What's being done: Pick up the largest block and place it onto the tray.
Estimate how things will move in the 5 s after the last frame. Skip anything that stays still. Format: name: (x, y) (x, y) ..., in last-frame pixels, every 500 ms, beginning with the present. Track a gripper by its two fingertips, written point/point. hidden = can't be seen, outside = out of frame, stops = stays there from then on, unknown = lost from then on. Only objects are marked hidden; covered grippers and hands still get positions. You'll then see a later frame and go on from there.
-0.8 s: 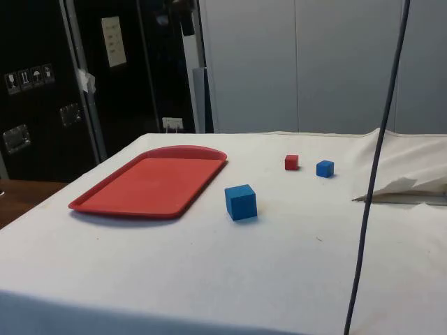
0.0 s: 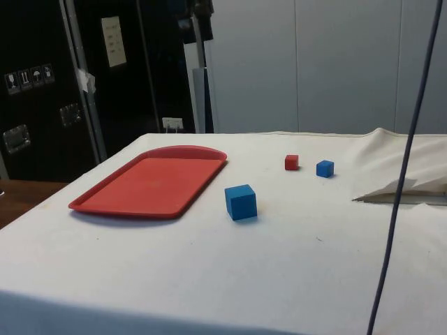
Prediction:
black robot gripper: (189, 42)/(207, 39) (199, 66)/(216, 61) (208, 90)/(223, 82) (213, 112)/(227, 101) (219, 134)/(231, 121) (223, 153)/(234, 137) (228, 170)/(236, 152) (233, 187)/(236, 168) (238, 200)/(238, 180) (242, 211)/(241, 191) (243, 214)/(241, 196)

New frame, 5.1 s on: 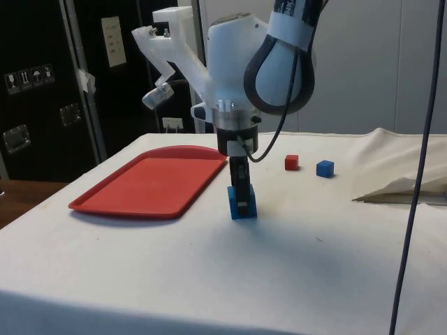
large blue block: (242, 202) (228, 184) (210, 167) (191, 151) (175, 146) (158, 145) (145, 147) (150, 161) (152, 160) (154, 164) (155, 168)
black robot gripper: (243, 214)/(241, 197) (228, 195)/(228, 180) (209, 178)/(211, 164) (189, 161)/(193, 148) (172, 156)/(178, 144) (155, 155)/(163, 143) (140, 157)/(151, 144) (145, 172)/(154, 158) (147, 171)/(156, 158) (149, 174)/(158, 161) (149, 175)/(159, 161)

